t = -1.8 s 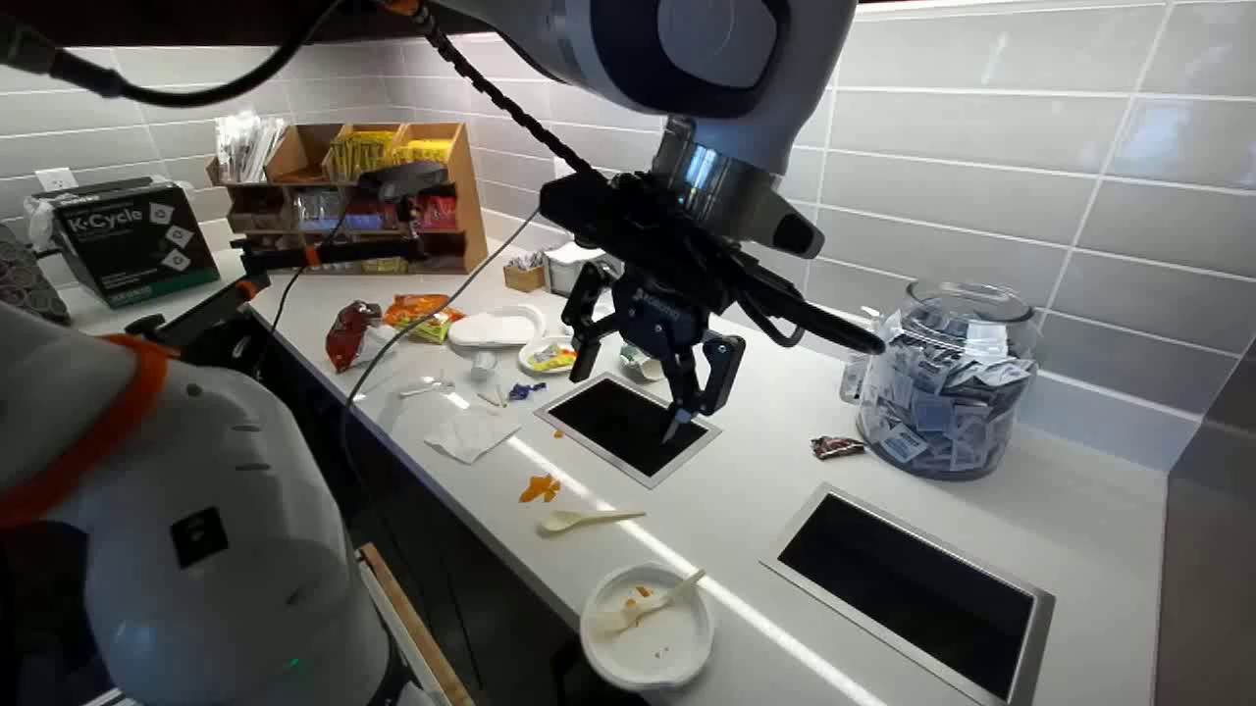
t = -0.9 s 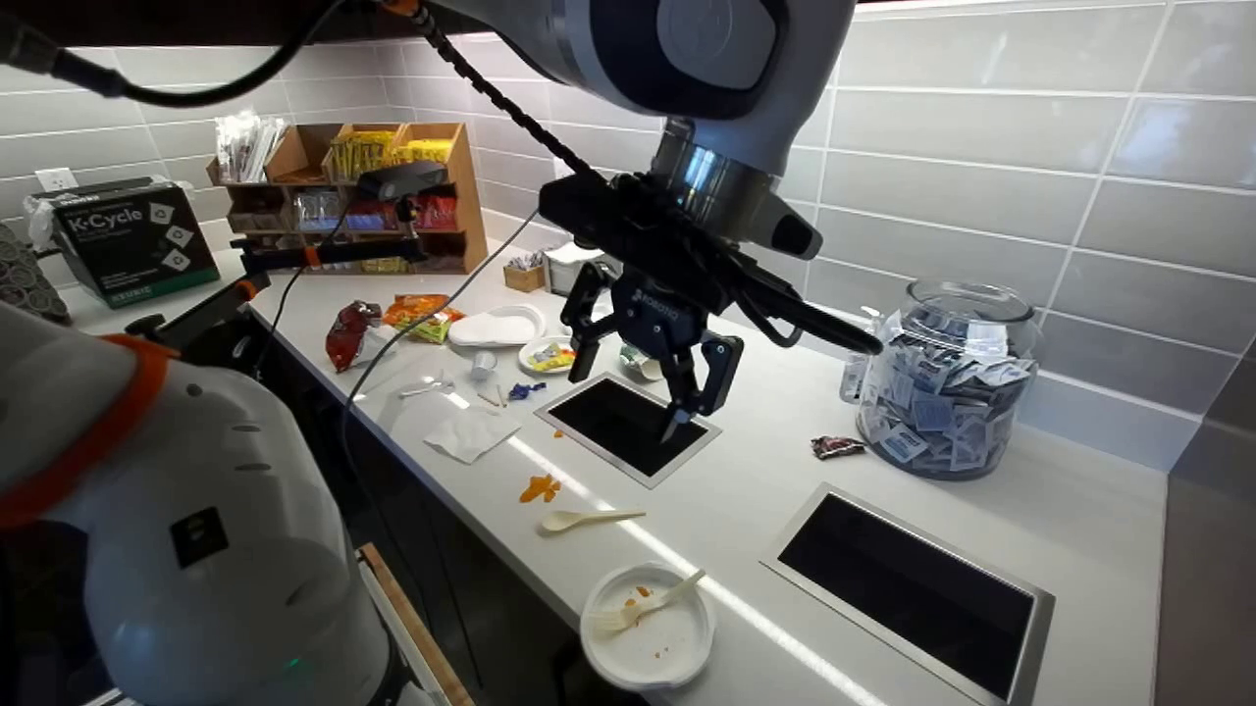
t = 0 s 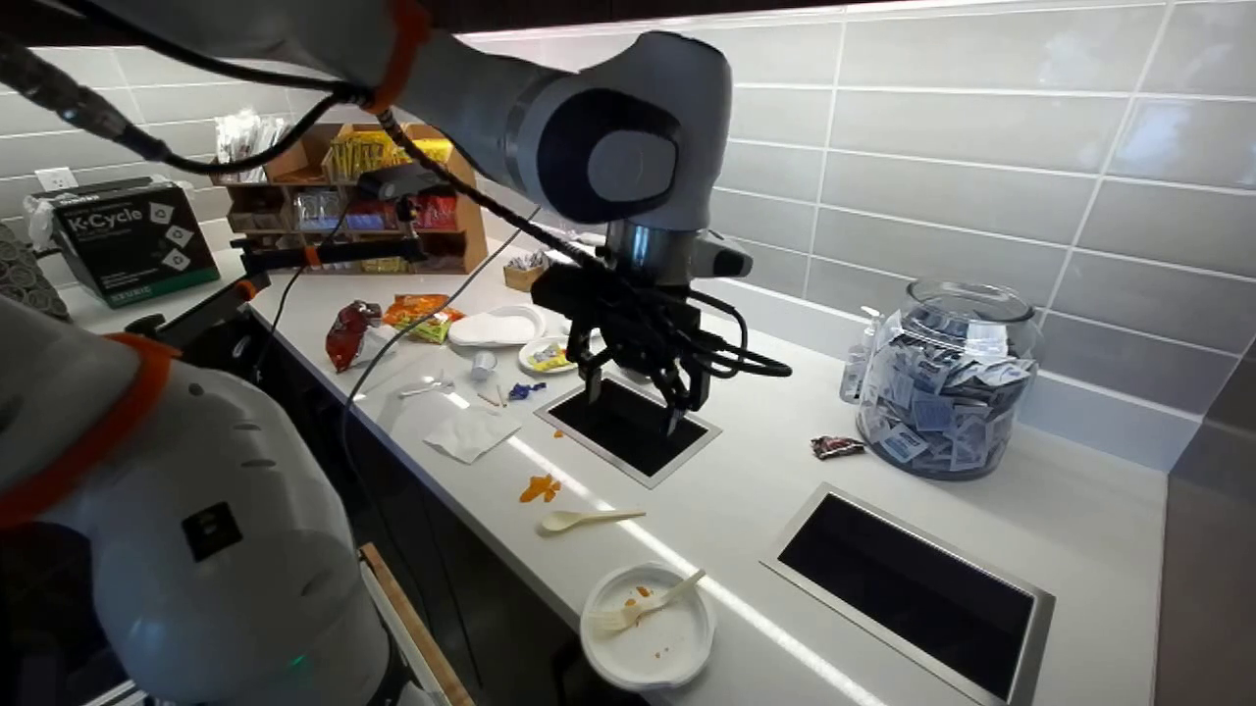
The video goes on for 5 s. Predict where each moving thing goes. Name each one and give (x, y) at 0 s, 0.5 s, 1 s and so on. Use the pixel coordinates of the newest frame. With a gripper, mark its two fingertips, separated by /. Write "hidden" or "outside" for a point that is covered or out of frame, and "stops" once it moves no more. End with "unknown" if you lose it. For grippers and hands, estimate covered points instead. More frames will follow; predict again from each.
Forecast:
gripper: (665, 432)/(595, 404) (676, 414)/(610, 395) (674, 421)/(610, 397) (673, 442)/(622, 409) (666, 468)/(625, 432) (666, 469)/(625, 432) (630, 495)/(603, 453) (615, 513)/(586, 470) (618, 525)/(586, 482) (619, 526)/(592, 482) (617, 526)/(599, 493)

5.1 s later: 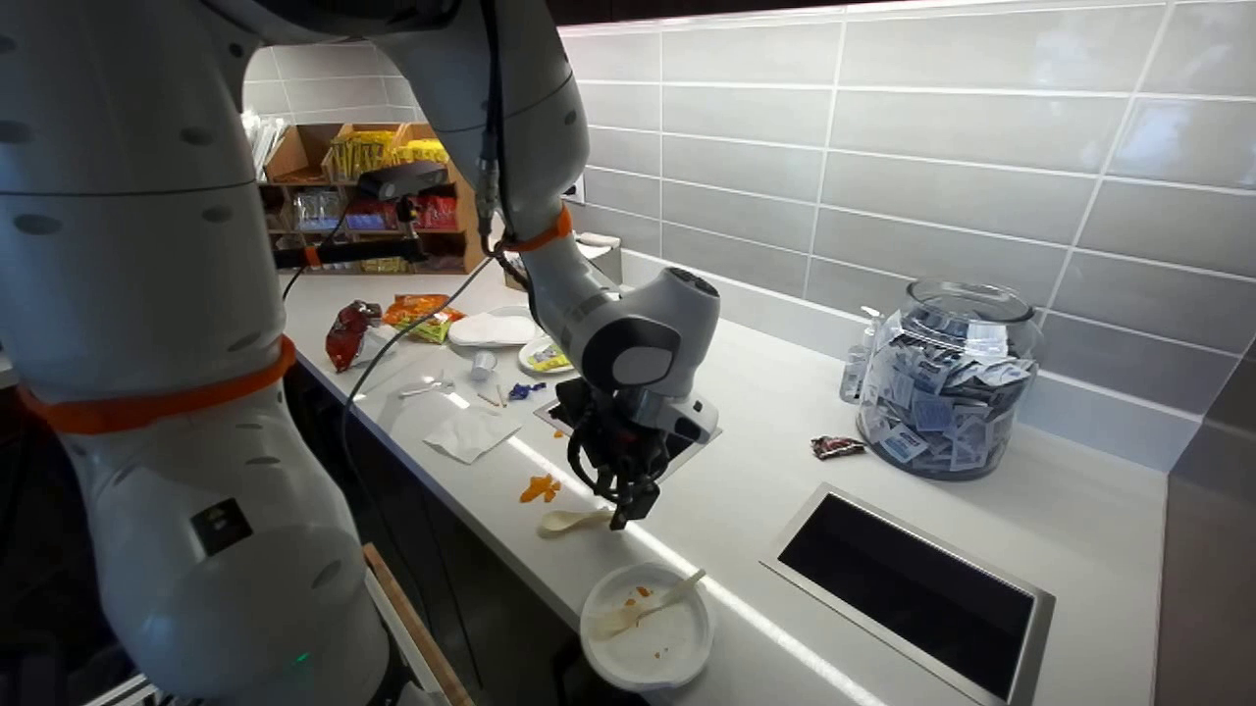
cream plastic spoon: (585, 520) (585, 518) (584, 516) (582, 513) (571, 496) (556, 479) (540, 462) (530, 458) (519, 454) (510, 458) (502, 463)
gripper: (616, 527)/(600, 496) (617, 526)/(603, 499) (614, 518)/(611, 511) (612, 504)/(609, 498) (595, 486)/(590, 481) (576, 469)/(569, 465) (555, 448)/(548, 444) (555, 447)/(548, 442) (533, 439)/(526, 435) (510, 439)/(502, 437) (499, 444)/(492, 443)

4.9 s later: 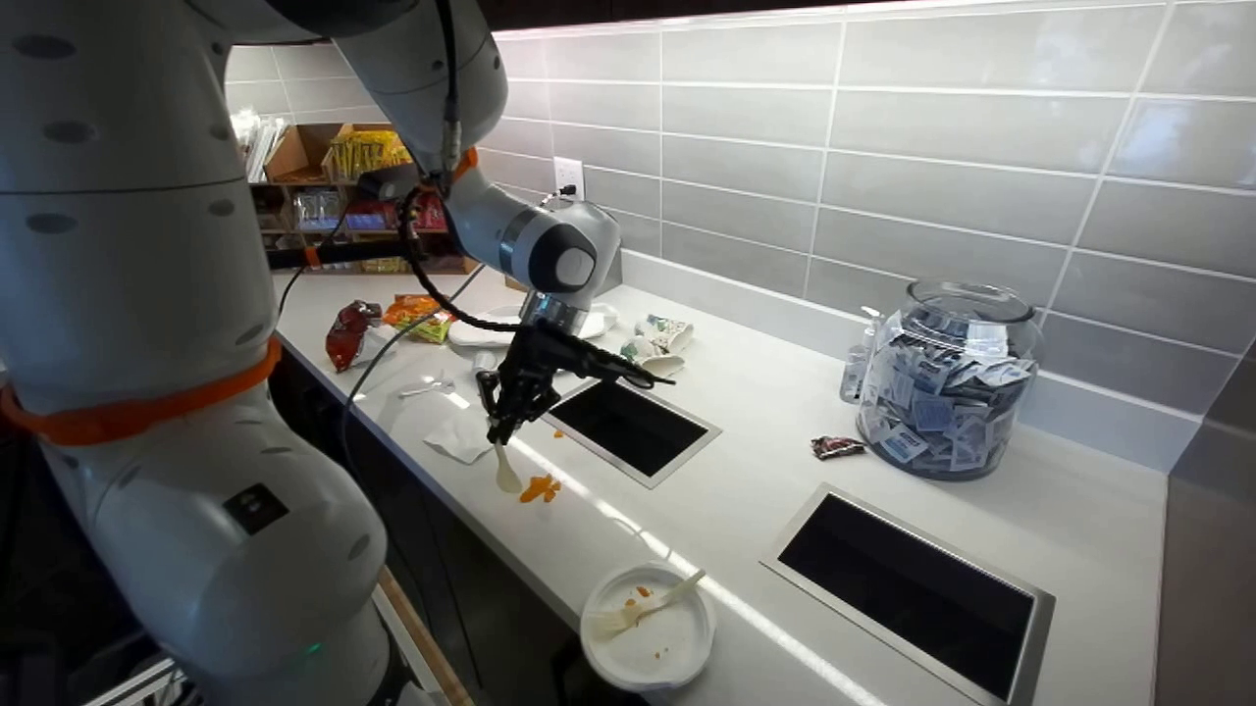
cream plastic spoon: (502, 463) (503, 468) (504, 472) (505, 476) (506, 475) (508, 473) (518, 469) (533, 462) (532, 457) (523, 457) (517, 457)
large orange chip: (540, 482) (540, 482) (540, 482) (540, 482) (542, 480) (545, 477) (552, 472) (565, 463) stops
small orange chip: (528, 494) (529, 494) (531, 493) (532, 492) (535, 489) (537, 487) (544, 480) (549, 469) stops

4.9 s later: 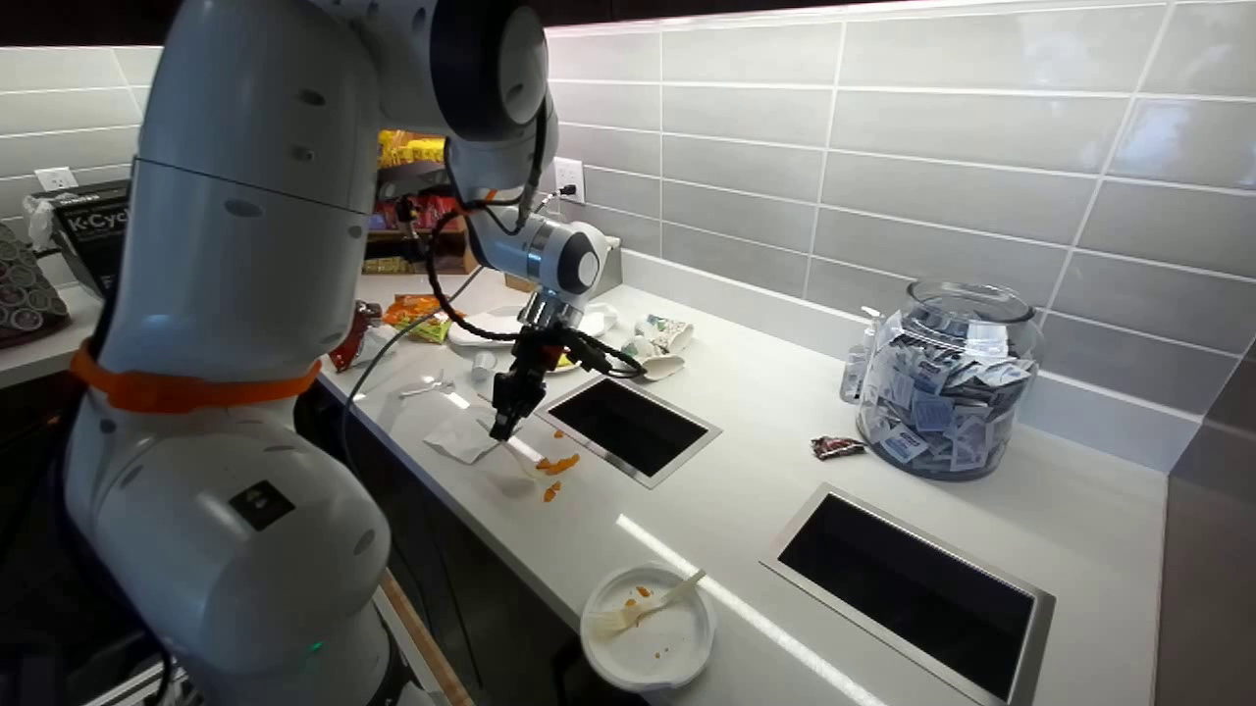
cream plastic spoon: (516, 457) (523, 456) (531, 455) (542, 454) (559, 449) (568, 444) (569, 443) (567, 438) (571, 429) stops
large orange chip: (567, 461) (569, 461) (570, 461) (575, 460) (590, 459) stops
gripper: (503, 440)/(499, 439) (510, 442)/(507, 442) (518, 440)/(514, 440) (526, 432)/(523, 432) (544, 431)/(541, 432) (555, 427)/(552, 428) (555, 427)/(552, 428) (553, 421)/(550, 422) (556, 411)/(554, 412) (561, 403)/(558, 404) (566, 397)/(563, 398)

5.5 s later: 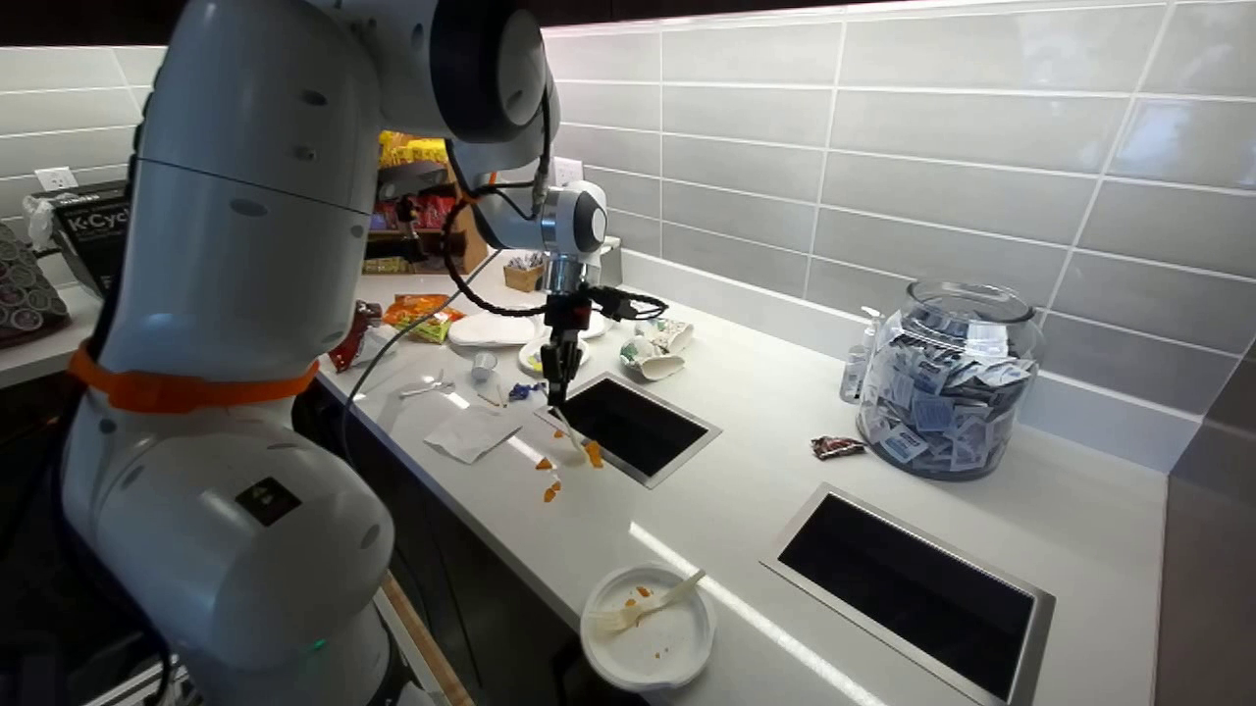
cream plastic spoon: (573, 429) (562, 445) (555, 459) (563, 457) (569, 448) (576, 438) (579, 435) (576, 431) (567, 429) (550, 436) (534, 444)
gripper: (560, 405)/(557, 406) (545, 424)/(543, 424) (543, 429)/(540, 429) (551, 428)/(549, 428) (557, 422)/(555, 422) (561, 415)/(558, 416) (564, 411)/(562, 411) (560, 408)/(558, 409) (557, 401)/(555, 402) (546, 401)/(544, 402) (521, 405)/(518, 404)

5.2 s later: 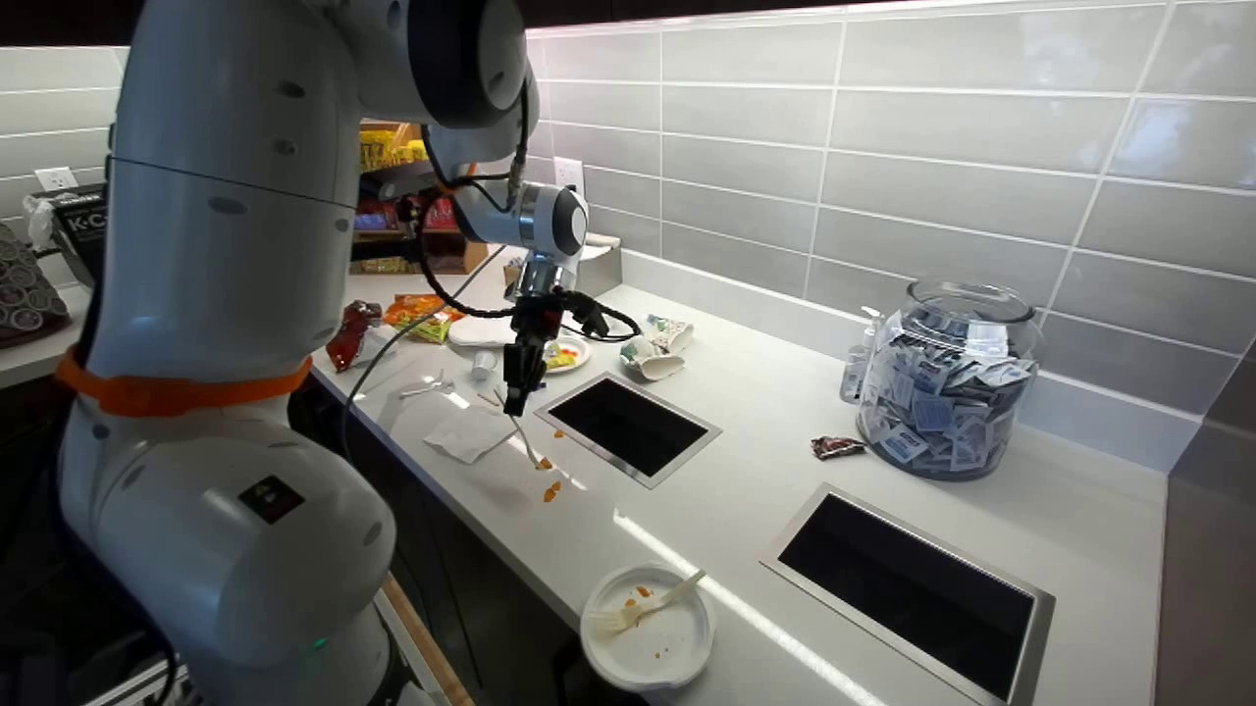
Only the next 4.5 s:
cream plastic spoon: (528, 447) (528, 468) (530, 478) (532, 479) (533, 476) (538, 471) (548, 464) (558, 458) (566, 453) (574, 447)
narrow orange chip: (552, 490) (552, 490) (552, 490) (553, 489) (554, 487) (561, 482) (572, 473) (581, 468) stops
gripper: (517, 414)/(515, 414) (513, 438)/(511, 437) (516, 448)/(515, 447) (519, 454)/(518, 453) (520, 452)/(519, 451) (524, 444)/(523, 443) (533, 438)/(532, 437) (545, 434)/(543, 434) (554, 429)/(552, 428) (562, 423)/(560, 422)

